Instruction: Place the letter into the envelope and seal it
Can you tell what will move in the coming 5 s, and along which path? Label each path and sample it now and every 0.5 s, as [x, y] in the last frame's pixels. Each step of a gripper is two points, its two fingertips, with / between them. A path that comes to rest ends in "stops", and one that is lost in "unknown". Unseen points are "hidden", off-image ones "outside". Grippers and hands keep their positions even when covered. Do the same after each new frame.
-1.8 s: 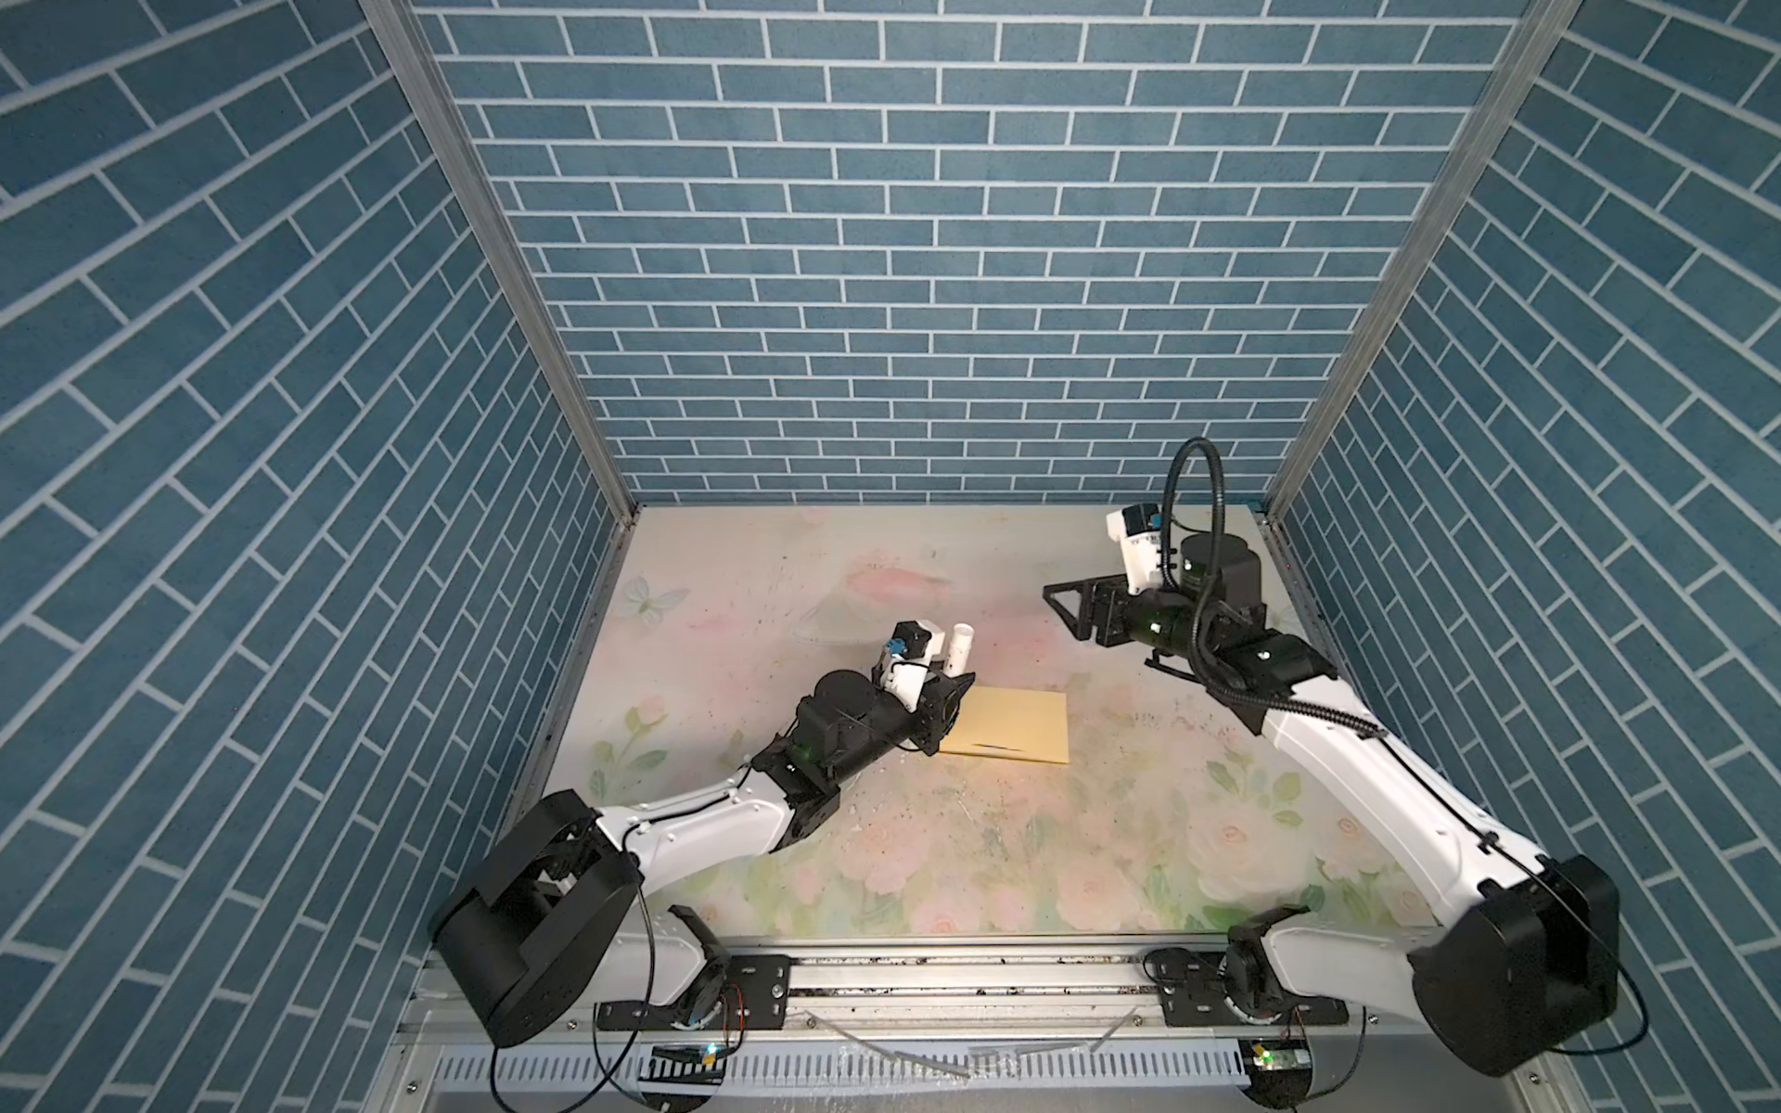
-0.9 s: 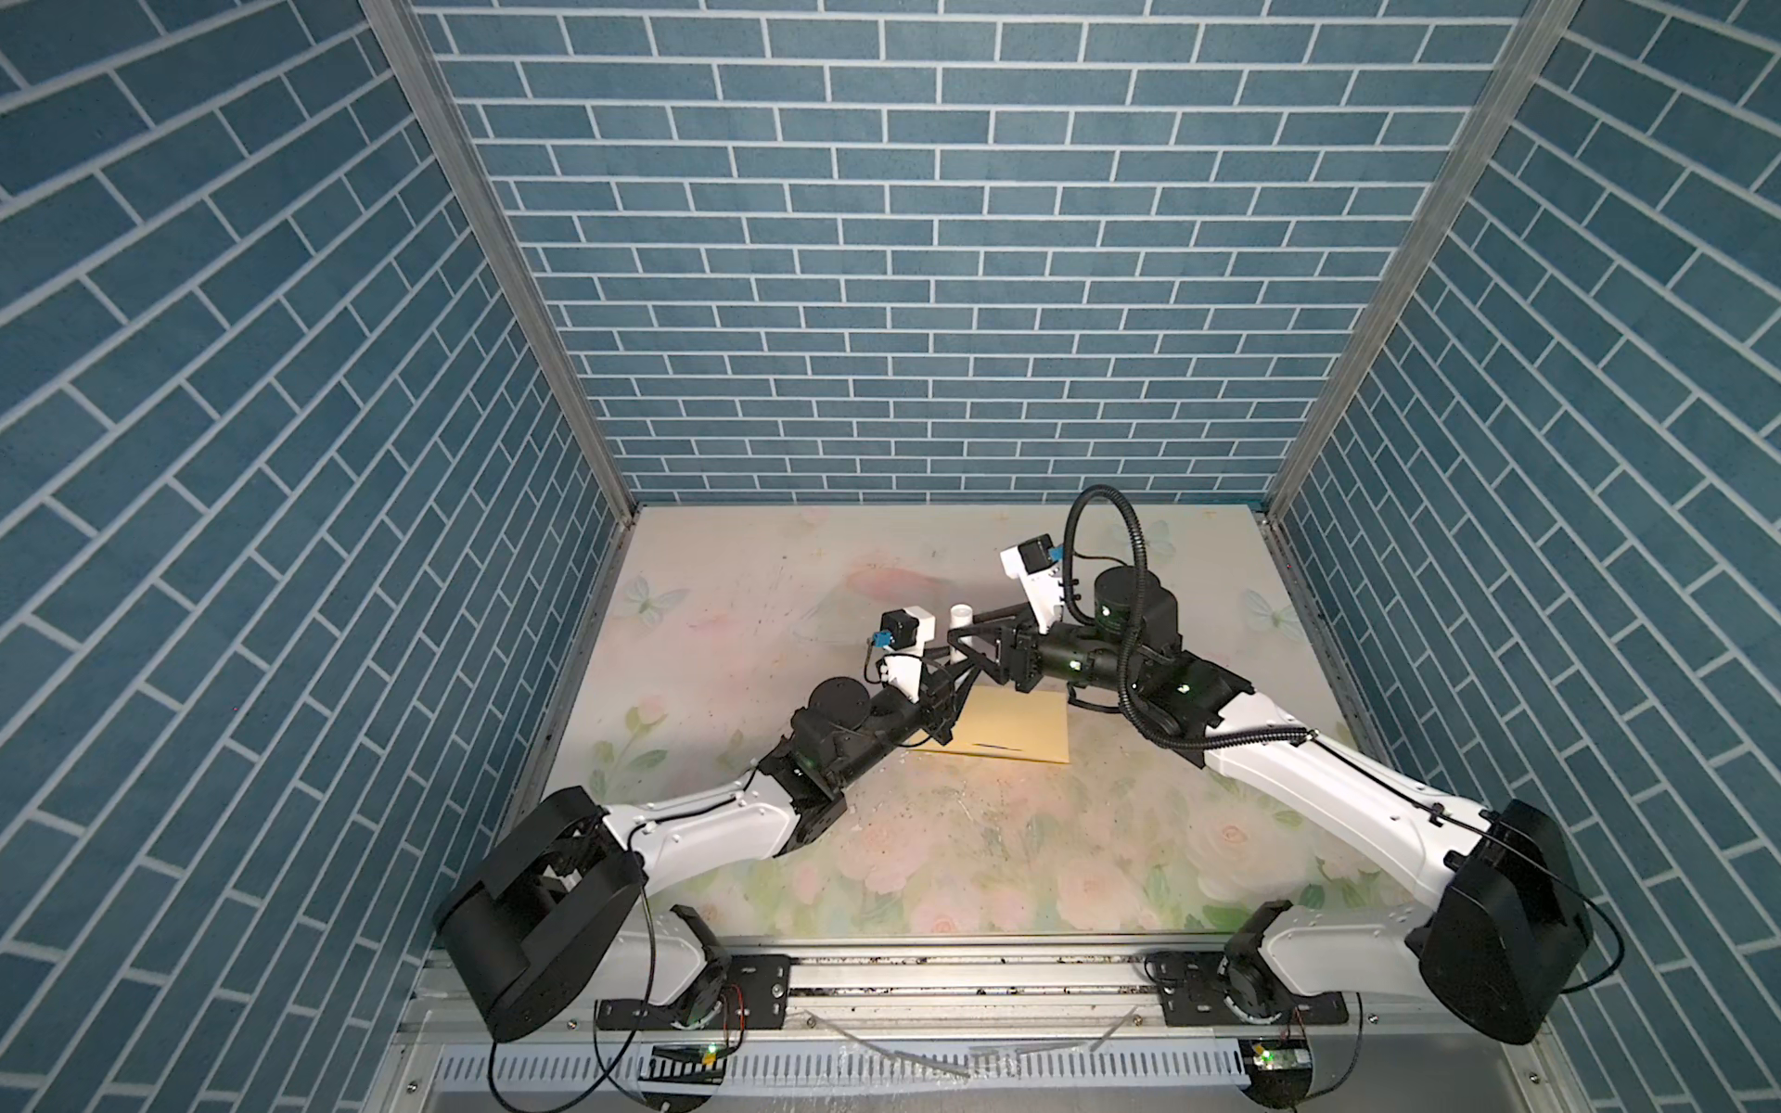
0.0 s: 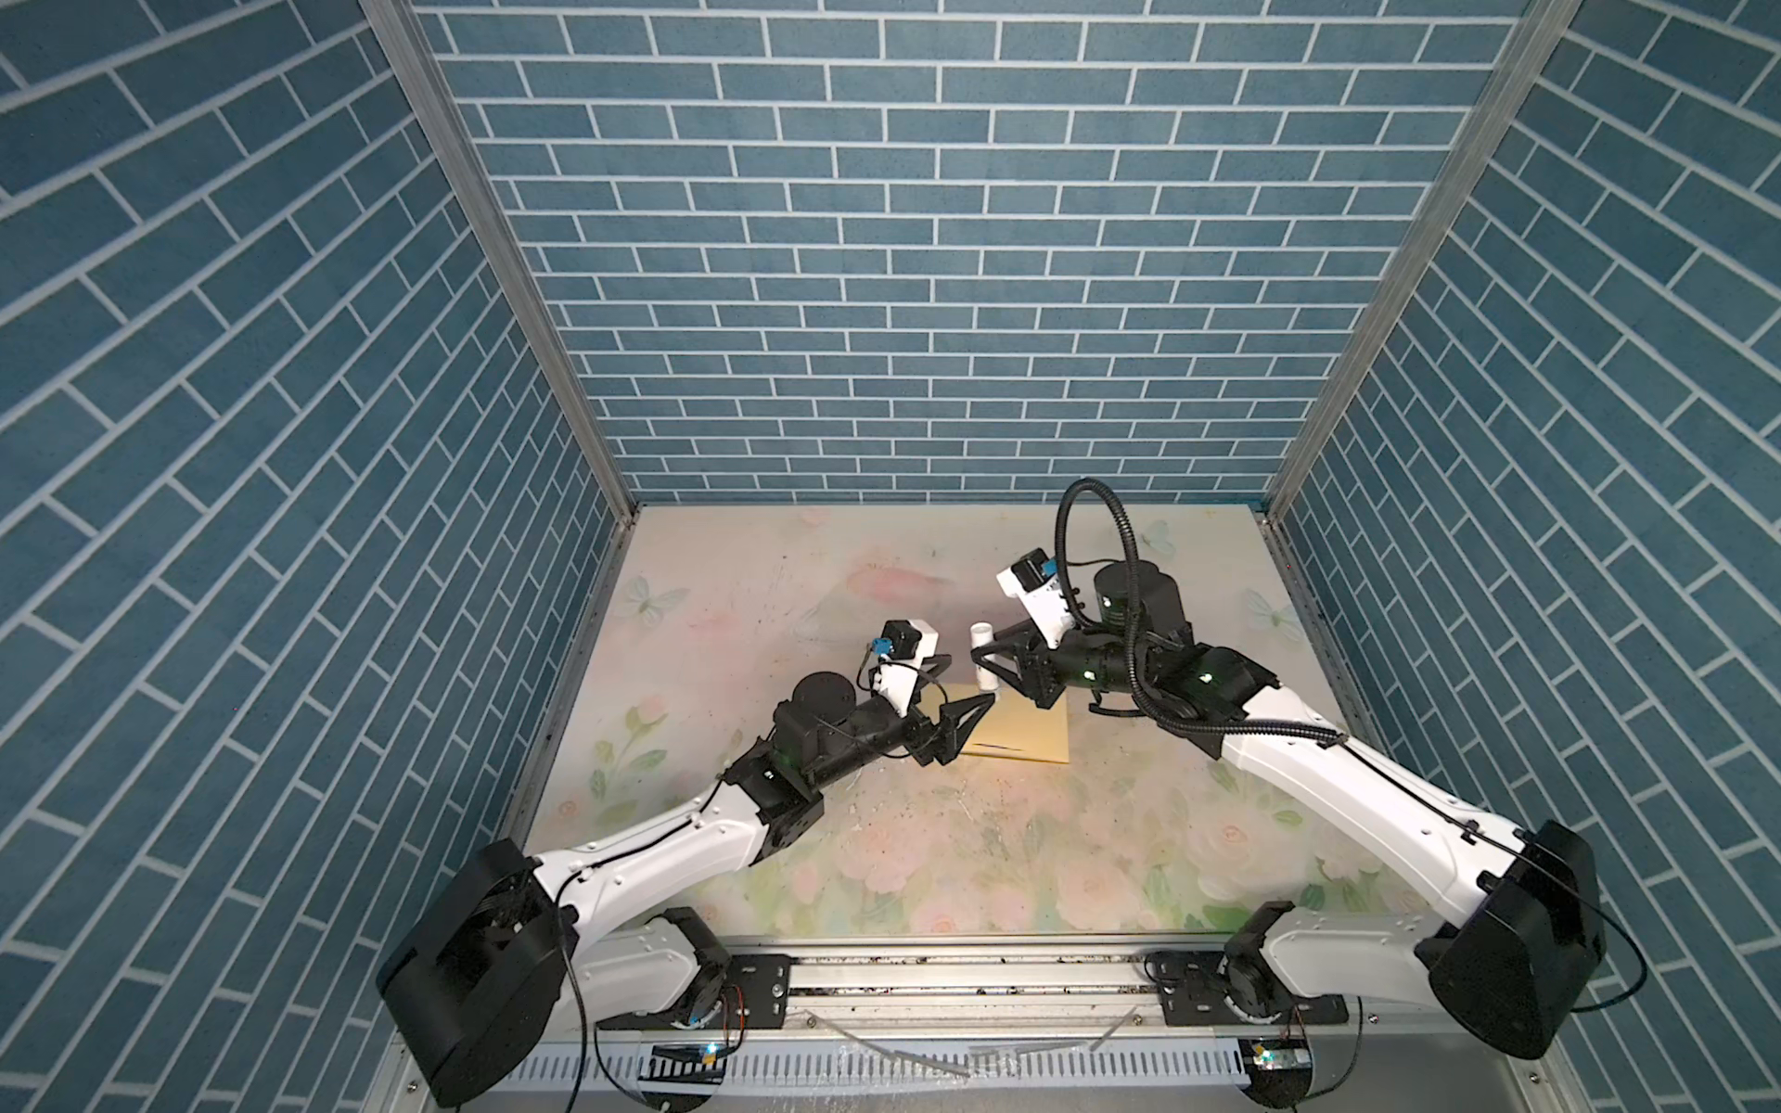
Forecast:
white glue stick: [985, 657] [991, 682] [987, 688] [986, 690] [982, 681] [968, 657] [949, 634] [947, 631] stops
robot's left gripper: [954, 661]/[992, 698] [975, 689]/[999, 724] [987, 694]/[1002, 717] [992, 697]/[999, 708] [990, 684]/[997, 693] [974, 662]/[984, 668] [956, 641]/[966, 643] stops
robot's right gripper: [975, 654]/[985, 643] [980, 682]/[986, 668] [976, 687]/[982, 673] [974, 690]/[979, 675] [970, 679]/[978, 658] [992, 686]/[1016, 639] [967, 684]/[991, 651] [954, 667]/[973, 645] [957, 659]/[970, 646] [969, 650]/[977, 637] [973, 649]/[975, 640]

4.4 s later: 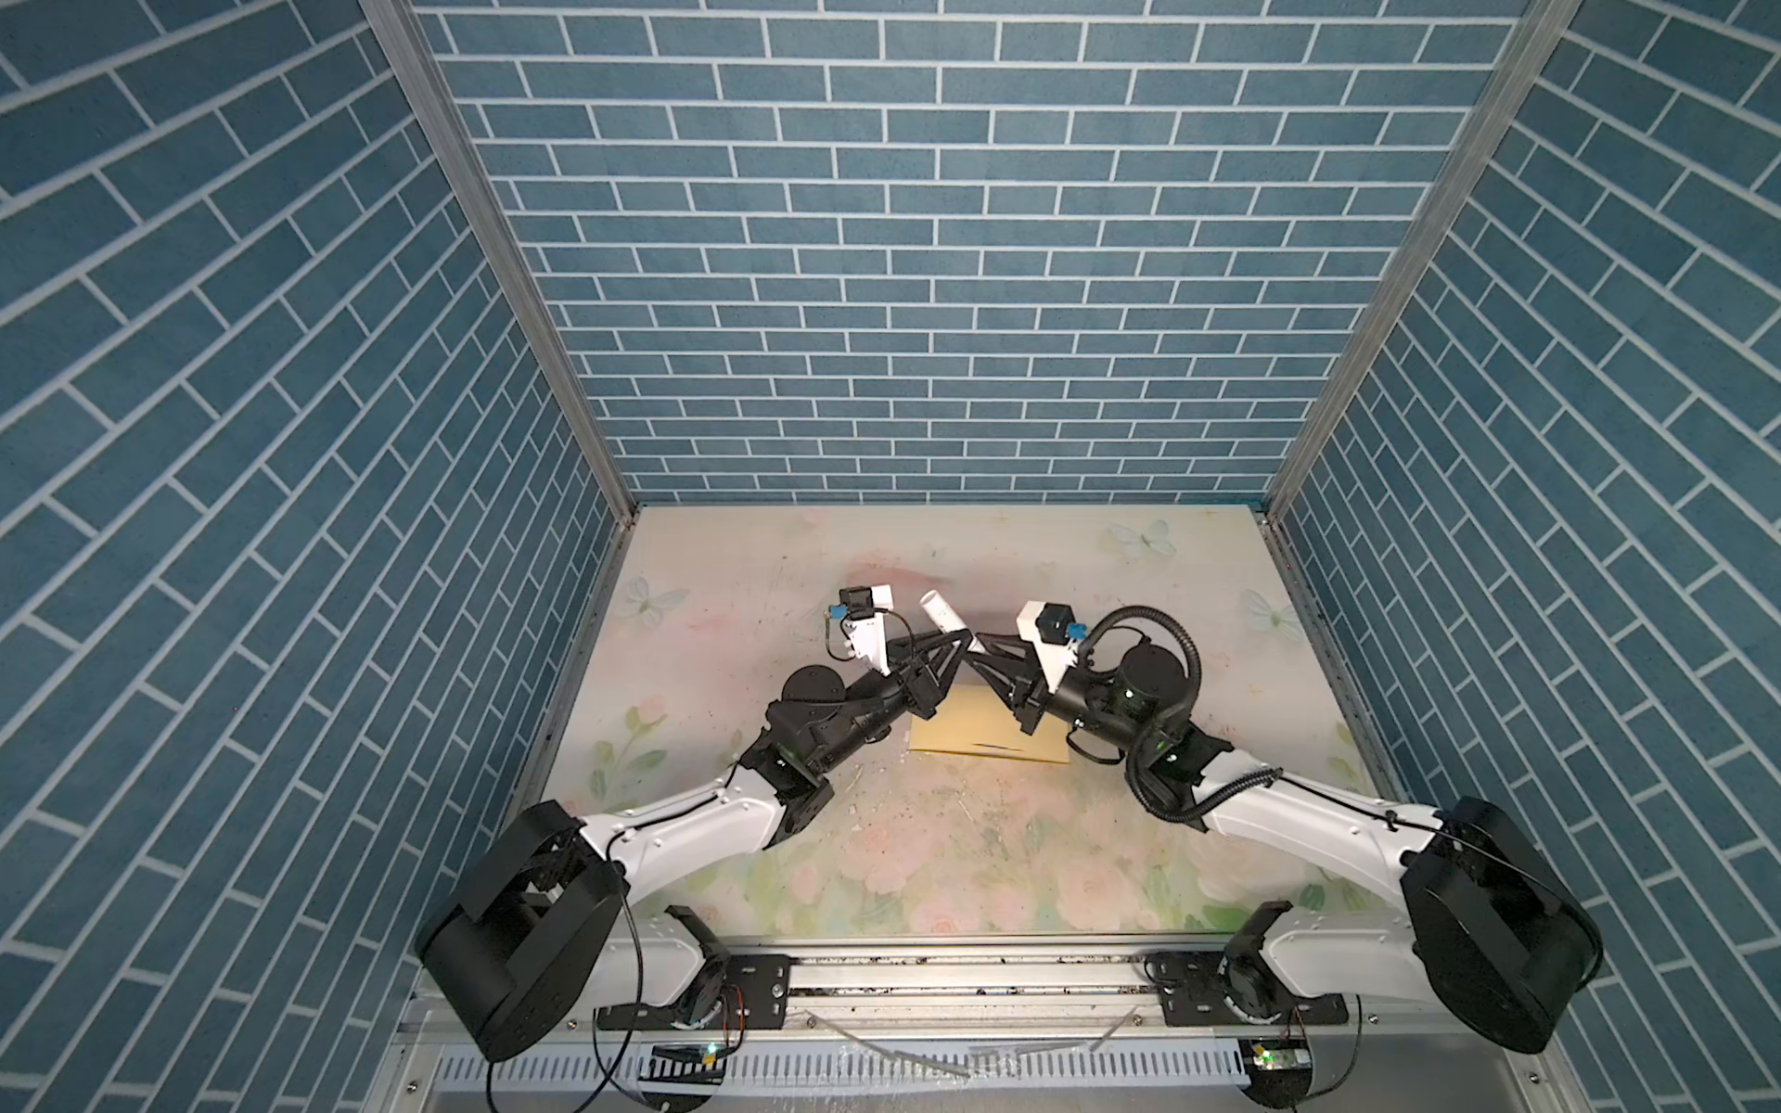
robot's right gripper: [967, 651]/[976, 638] [972, 649]/[975, 640] [983, 668]/[1010, 631] [960, 666]/[985, 638] [962, 657]/[977, 641] [962, 649]/[974, 636] [958, 633]/[962, 625] [954, 635]/[958, 627] [976, 632]/[998, 599] [939, 627]/[966, 597] [932, 622]/[941, 613]

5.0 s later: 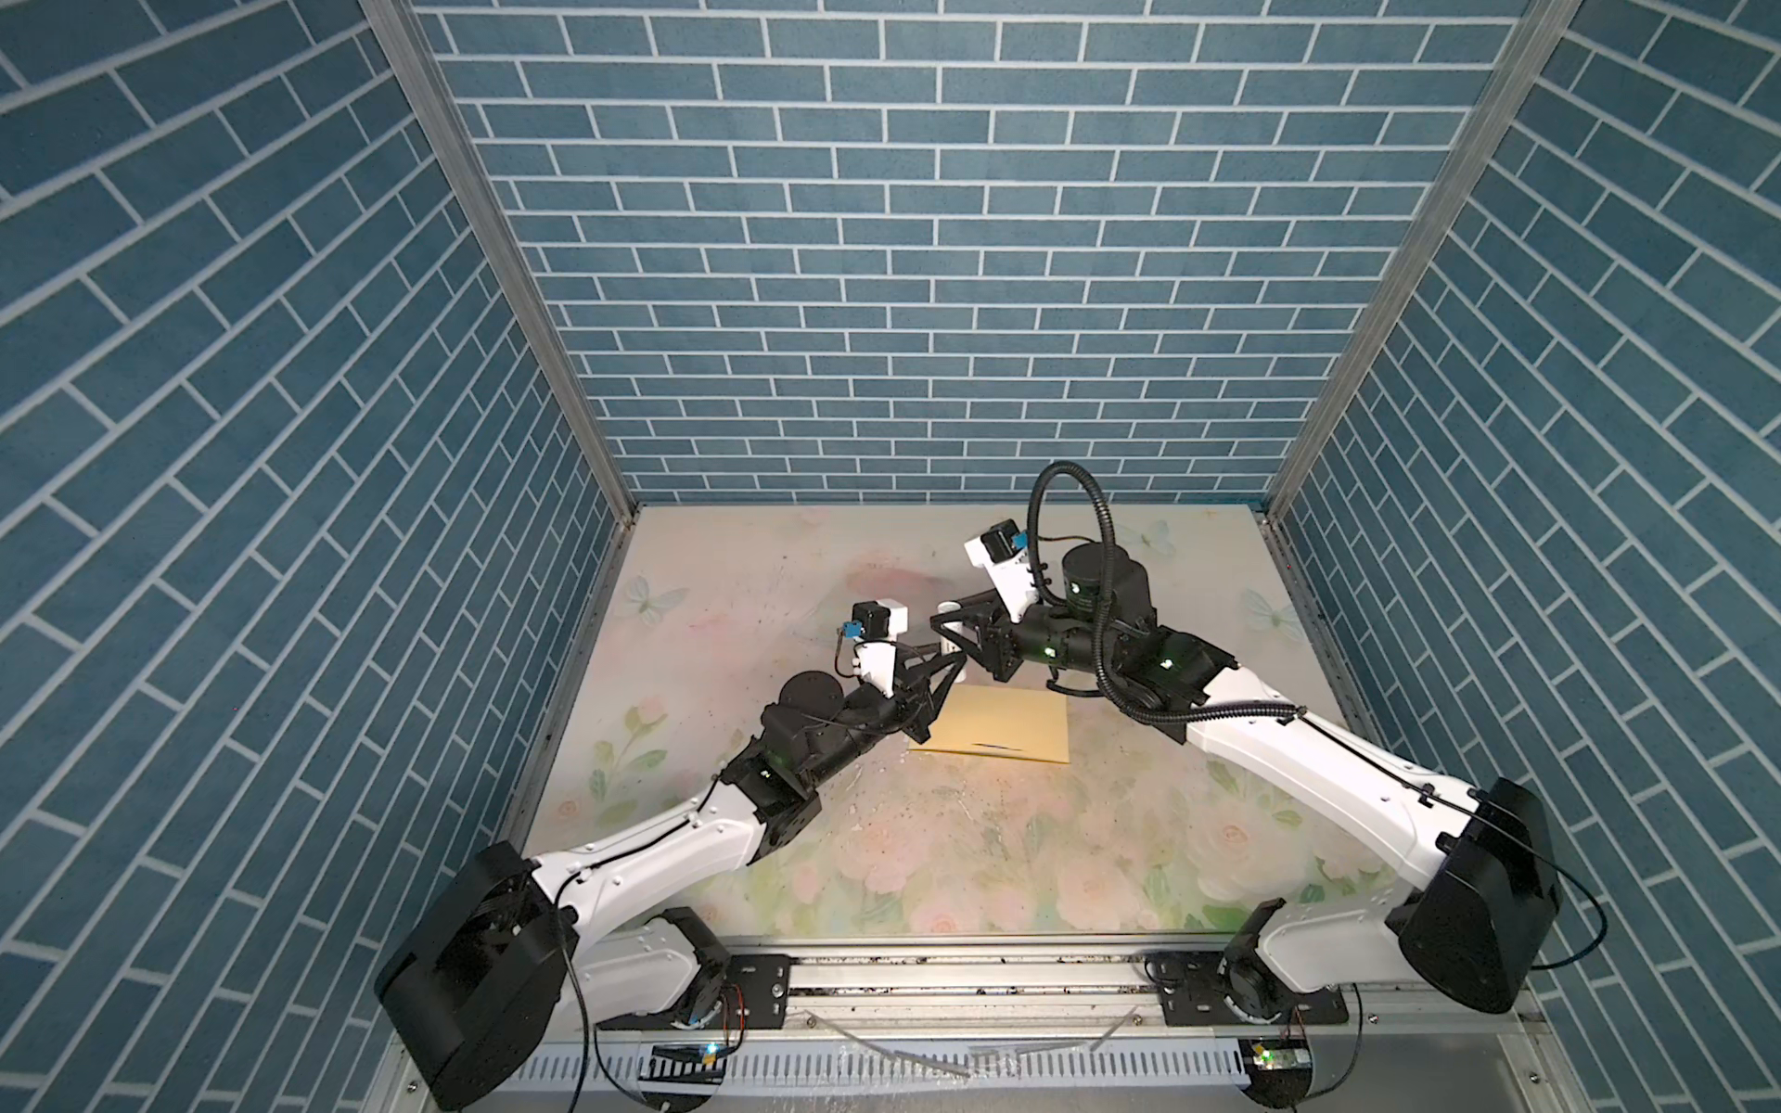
white glue stick: [949, 637] [949, 648] [954, 668] [953, 671] [924, 638] [907, 626] [902, 626] [898, 620] [895, 608] [893, 601] [894, 618]
robot's left gripper: [953, 649]/[965, 656] [951, 647]/[977, 666] [960, 658]/[979, 674] [970, 653]/[980, 661] [932, 624]/[943, 625] [916, 615]/[925, 612] [913, 614]/[922, 610] stops
robot's right gripper: [932, 622]/[941, 613] [934, 634]/[943, 624] [934, 656]/[941, 644] [936, 650]/[945, 632] [958, 670]/[984, 627] [934, 675]/[958, 639] [913, 667]/[932, 643] [911, 654]/[925, 639] [915, 630]/[924, 619] [919, 619]/[923, 612] [926, 661]/[962, 623]

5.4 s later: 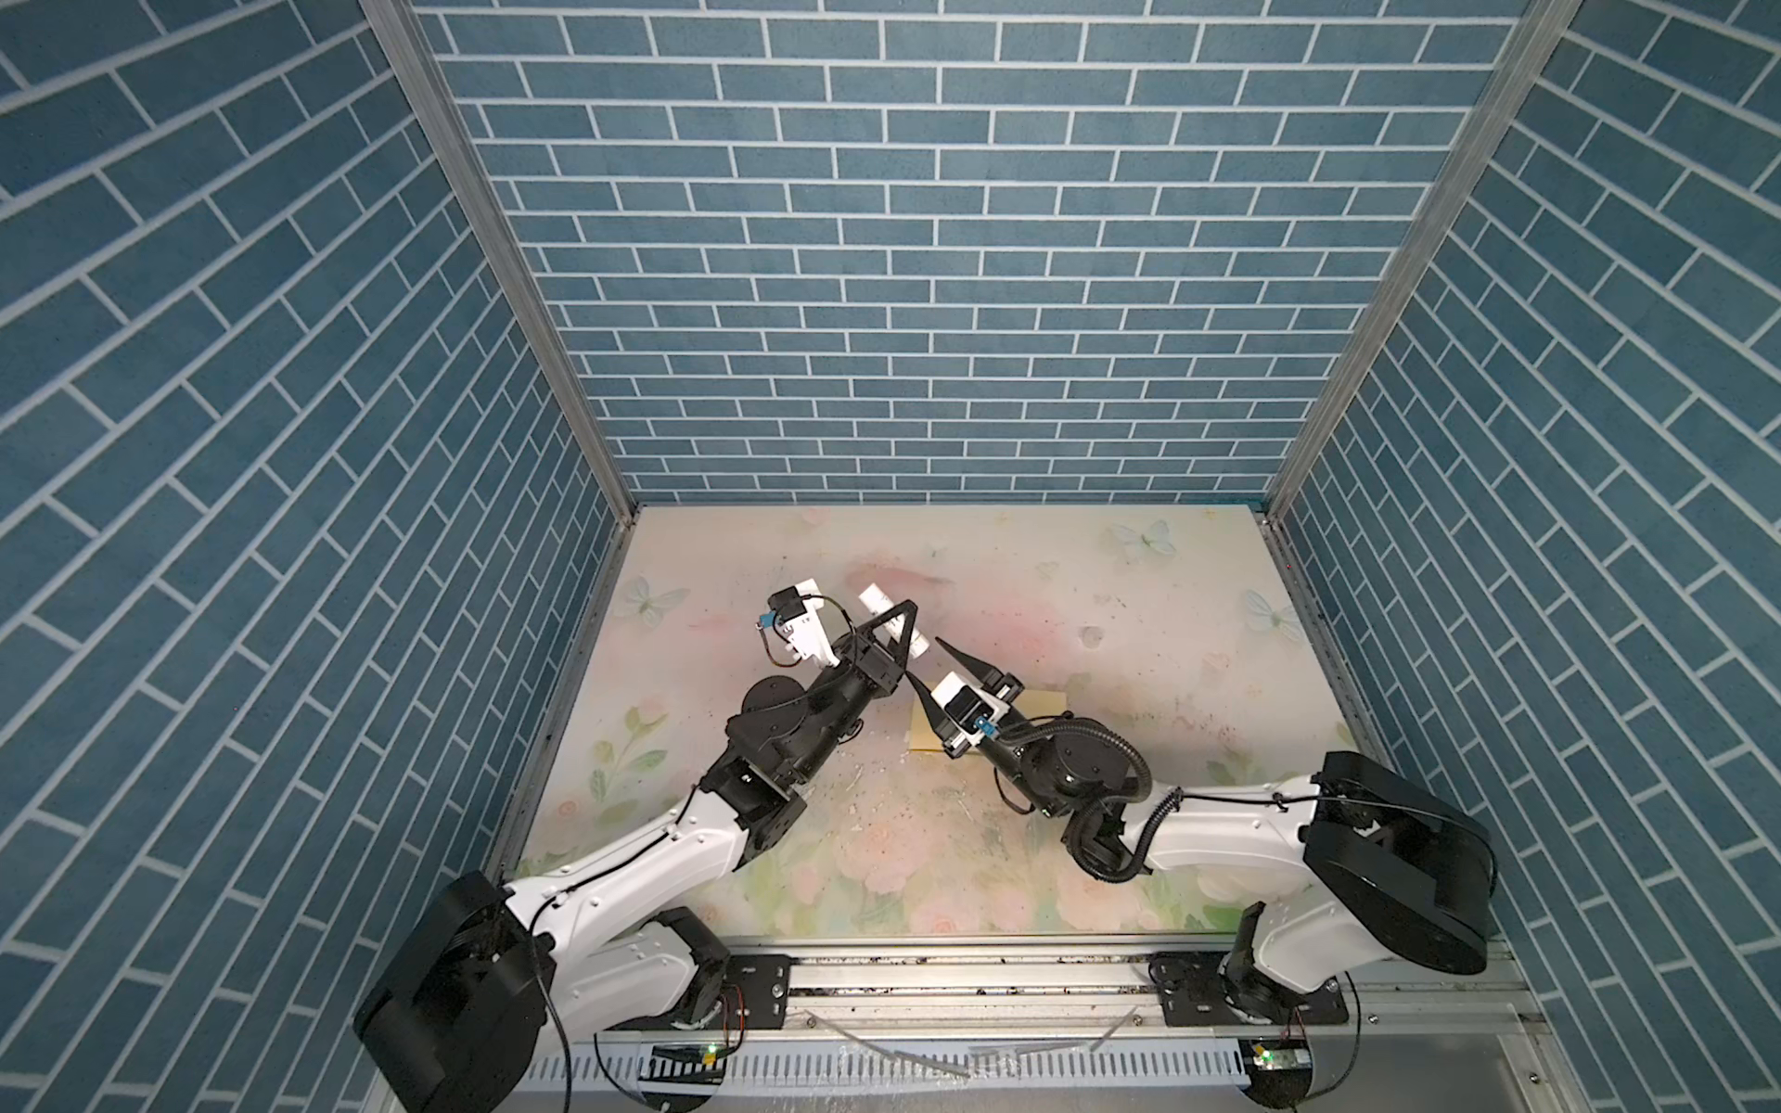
robot's right gripper: [907, 671]/[935, 641] [906, 652]/[923, 636] [915, 639]/[929, 626] [966, 566]/[966, 566] [952, 610]/[981, 581] [905, 690]/[935, 655] [906, 660]/[927, 639] [908, 652]/[923, 639] [919, 633]/[931, 620] [927, 630]/[930, 623] [949, 637]/[987, 596]

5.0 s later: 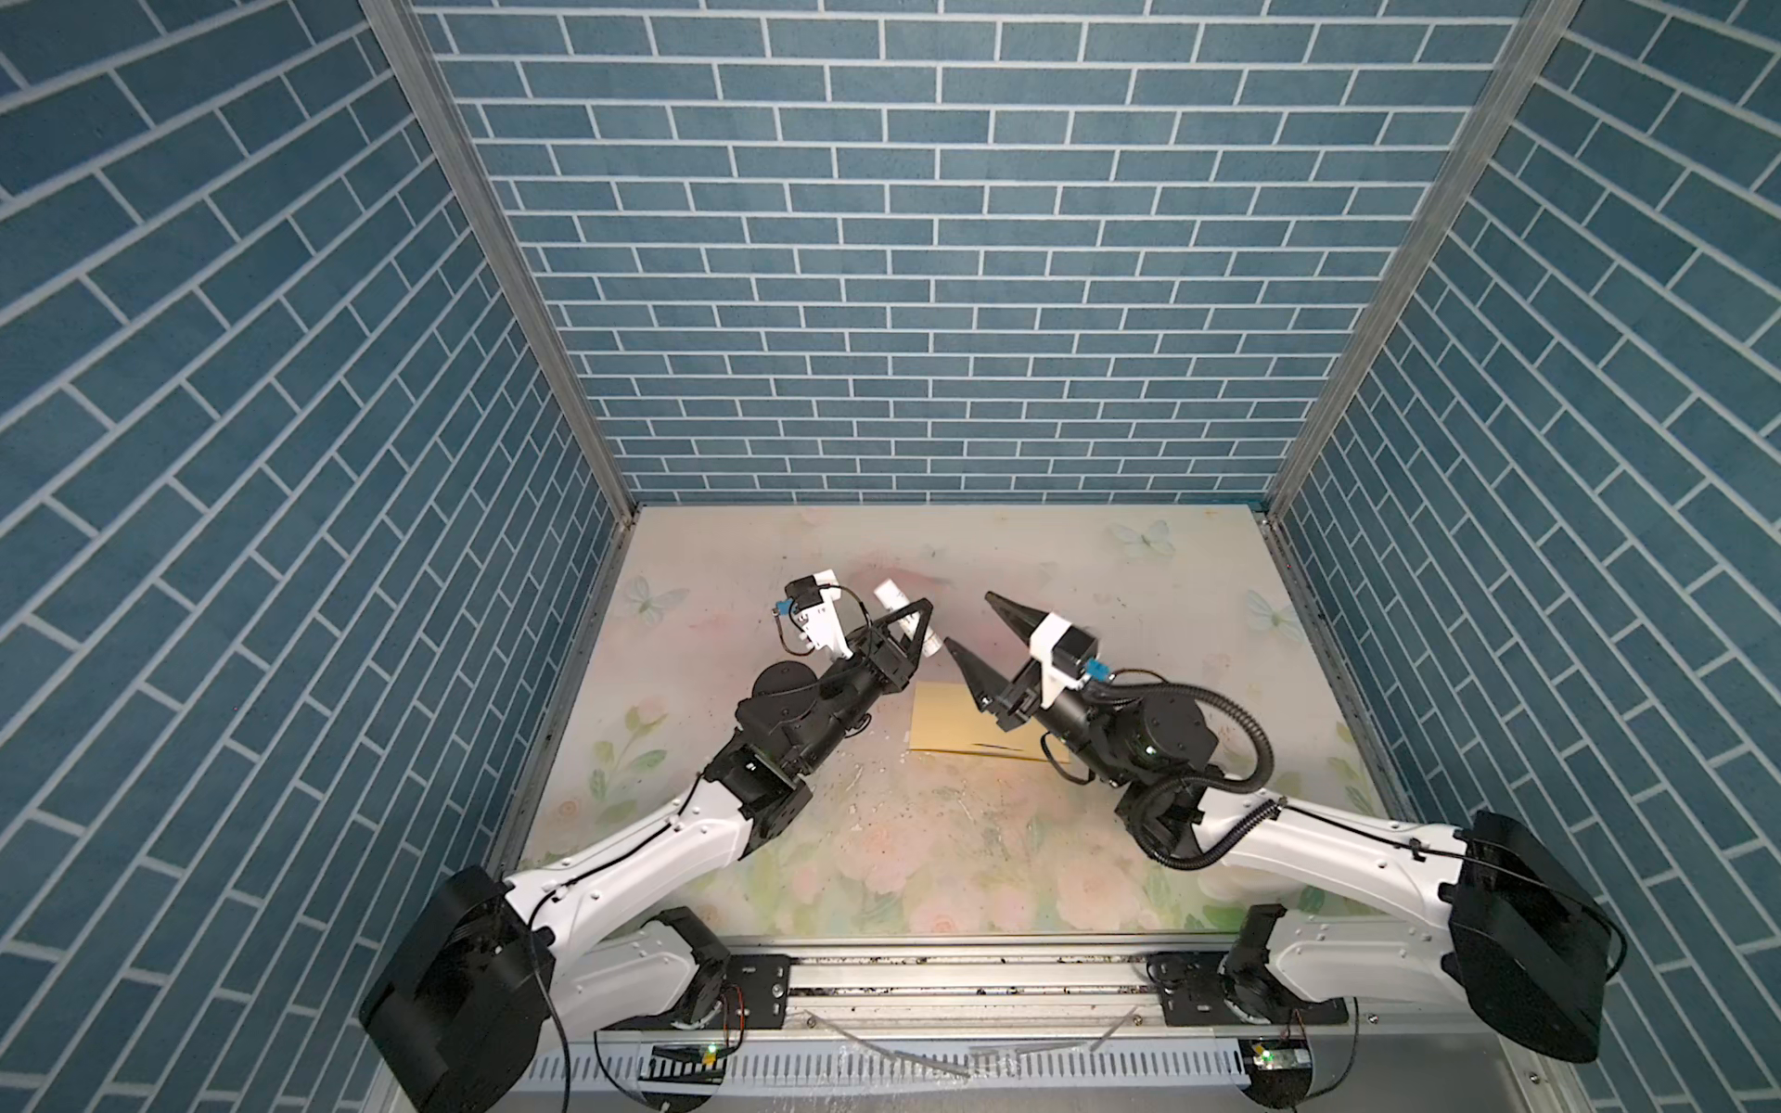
robot's right gripper: [949, 637]/[987, 596] [916, 681]/[943, 648] [920, 656]/[938, 637] [925, 647]/[940, 633] [940, 634]/[949, 623] [936, 627]/[939, 622] [946, 656]/[983, 613] [923, 676]/[946, 648] [930, 650]/[943, 637] [935, 642]/[949, 628] [941, 631]/[946, 624]

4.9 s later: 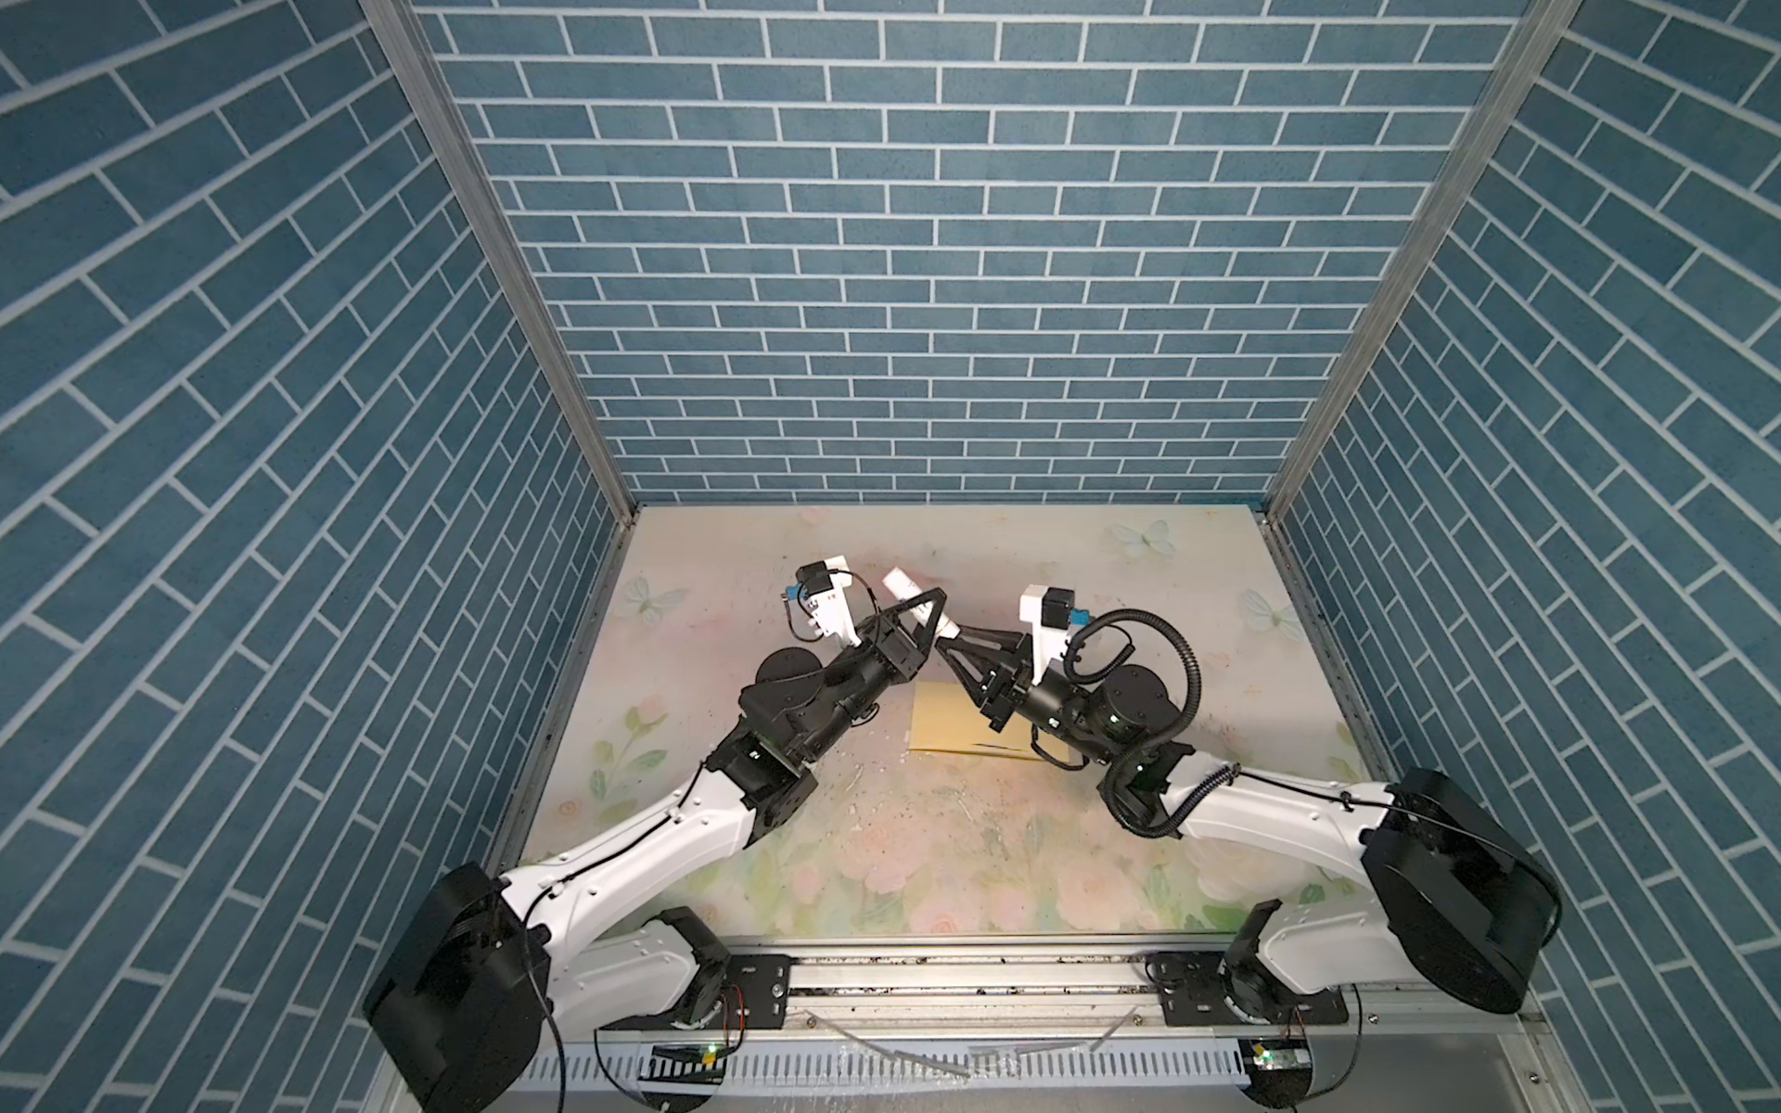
white glue stick: [921, 604] [913, 593] [918, 612] [925, 614] [927, 615] [927, 614] [932, 613] [974, 615] [1038, 646] [1010, 698] [1002, 712]
robot's left gripper: [933, 597]/[941, 594] [928, 588]/[936, 585] [935, 605]/[941, 600] [943, 610]/[948, 604] [944, 611]/[949, 604] [944, 611]/[950, 604] [943, 608]/[950, 600] [912, 607]/[953, 613] [937, 628]/[981, 694] [994, 683]/[1008, 751] [1003, 707]/[1006, 723]
robot's right gripper: [943, 636]/[950, 627] [939, 624]/[941, 619] [973, 642]/[1006, 607] [936, 663]/[975, 624] [930, 647]/[963, 616] [925, 630]/[947, 610] [927, 626]/[942, 613] [967, 630]/[982, 617] [1032, 655]/[1047, 644] [1008, 708]/[1020, 698] [999, 723]/[1009, 713]

